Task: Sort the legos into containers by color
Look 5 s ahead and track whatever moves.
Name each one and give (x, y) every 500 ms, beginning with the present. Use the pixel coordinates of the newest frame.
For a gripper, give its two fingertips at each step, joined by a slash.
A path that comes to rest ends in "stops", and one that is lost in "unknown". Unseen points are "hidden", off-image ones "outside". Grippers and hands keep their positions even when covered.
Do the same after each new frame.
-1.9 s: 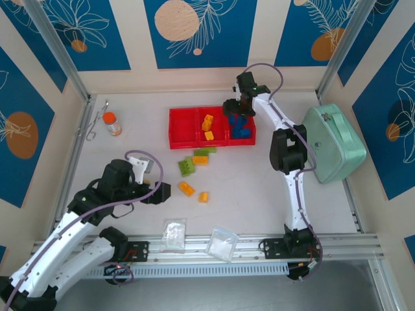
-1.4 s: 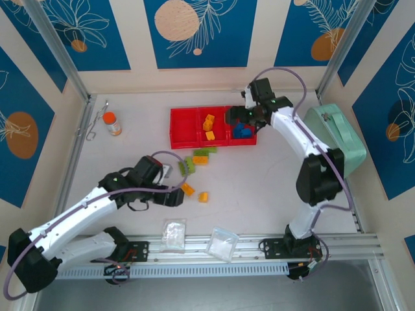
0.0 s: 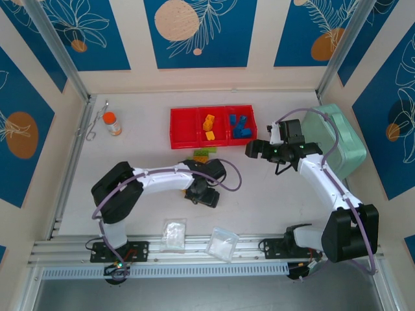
robot's left gripper: (196, 198)/(211, 203) (197, 198)/(205, 201) (203, 180)/(209, 182) (203, 127)/(209, 128) (208, 124)/(217, 125) (190, 130)/(208, 133) (168, 177)/(189, 184) (175, 185)/(191, 192) (179, 186)/(187, 189) (184, 180)/(189, 182) (196, 126)/(200, 126)

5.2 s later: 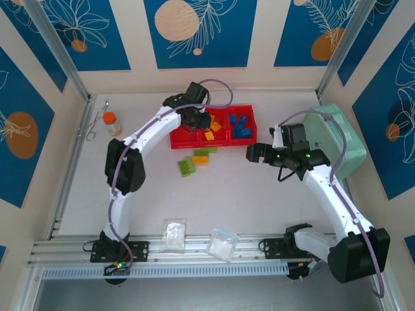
robot's left gripper: (202, 124)/(207, 125) (207, 125)/(215, 126) (196, 126)/(212, 128) (167, 152)/(189, 154) (171, 166)/(189, 165) (174, 165)/(186, 163) (159, 172)/(175, 168) (164, 172)/(180, 169) (167, 169)/(186, 173) (170, 167)/(187, 175) (172, 167)/(185, 174)
robot's right gripper: (251, 153)/(272, 156) (252, 155)/(274, 158) (252, 156)/(273, 159) (246, 158)/(267, 161) (239, 162)/(260, 164) (240, 163)/(261, 165) (240, 164)/(261, 165) (238, 165)/(259, 166) (239, 165)/(260, 166) (239, 163)/(260, 164) (238, 162)/(259, 163)

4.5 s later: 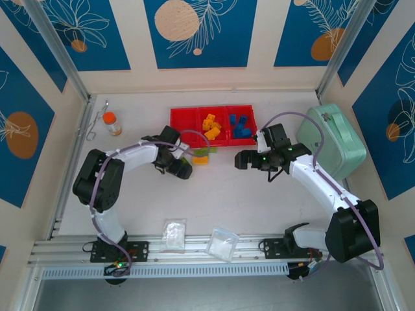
green lego brick: (184, 163) hidden (184, 161) (184, 161) (184, 161) (184, 161) (184, 161) (184, 161) (182, 162) (179, 160) (177, 146)
robot's left gripper: (170, 167)/(187, 175) (172, 167)/(184, 174) (170, 169)/(182, 174) (168, 137)/(181, 139) (175, 115)/(188, 115) (169, 118)/(190, 118) (157, 146)/(179, 145) (172, 163)/(192, 160) (175, 160)/(187, 157) (176, 162)/(182, 160) (174, 137)/(181, 136)
robot's right gripper: (239, 163)/(260, 164) (238, 162)/(259, 163) (239, 161)/(260, 162) (241, 159)/(262, 160) (245, 158)/(267, 159) (247, 157)/(268, 159) (244, 158)/(265, 160) (240, 162)/(260, 163) (247, 162)/(268, 164) stops

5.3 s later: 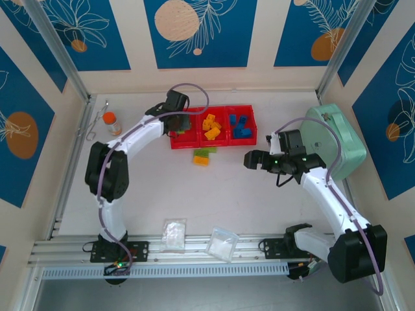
long yellow lego brick: (201, 161) (201, 161) (201, 161) (202, 162) (201, 162) (201, 161) hidden hidden (216, 135) stops
green lego brick: (180, 127) (189, 133) (189, 133) (189, 133) (189, 133) hidden hidden (189, 133) (189, 133) hidden (189, 132)
robot's left gripper: (177, 123)/(184, 122) (177, 123)/(191, 122) (172, 143)/(194, 143) (191, 156)/(212, 160) (190, 160)/(208, 162) (191, 160)/(204, 160) (189, 157)/(201, 158) (203, 111)/(216, 110) (200, 117)/(220, 117) (187, 136)/(209, 138) (189, 154)/(210, 155)

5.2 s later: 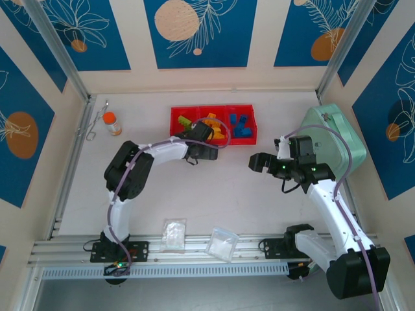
robot's left gripper: (192, 151)/(212, 153) (191, 150)/(208, 151) (193, 151)/(205, 152) (184, 157)/(197, 158) (175, 118)/(189, 119) (175, 119)/(188, 121) (167, 123)/(189, 125) (181, 156)/(202, 156) (193, 150)/(213, 148) (193, 144)/(214, 142) (195, 140)/(215, 138)
robot's right gripper: (252, 163)/(271, 168) (252, 163)/(271, 168) (251, 163)/(270, 168) (251, 163)/(270, 168) (250, 163)/(269, 168) (251, 164)/(270, 169) (248, 165)/(267, 170) (236, 168)/(255, 172) (235, 168)/(254, 172) (230, 149)/(245, 156) (229, 149)/(243, 156)

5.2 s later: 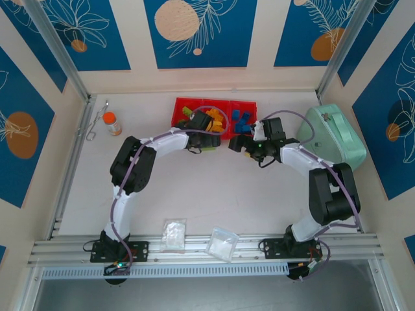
green lego brick: (208, 147) hidden hidden hidden hidden hidden hidden (185, 121) stops
robot's left gripper: (196, 143)/(216, 142) (202, 144)/(220, 144) (201, 146)/(214, 147) (193, 152)/(205, 153) (174, 117)/(187, 117) (179, 116)/(191, 117) (171, 118)/(191, 119) (151, 130)/(174, 130) (125, 156)/(149, 155) (116, 153)/(137, 147) (121, 156)/(142, 155)
robot's right gripper: (230, 147)/(246, 154) (233, 154)/(249, 160) (236, 156)/(252, 162) (237, 157)/(253, 163) (238, 157)/(255, 163) (241, 158)/(259, 163) (246, 158)/(264, 164) (258, 152)/(278, 158) (259, 152)/(281, 152) (264, 143)/(285, 143) (264, 144)/(285, 143)

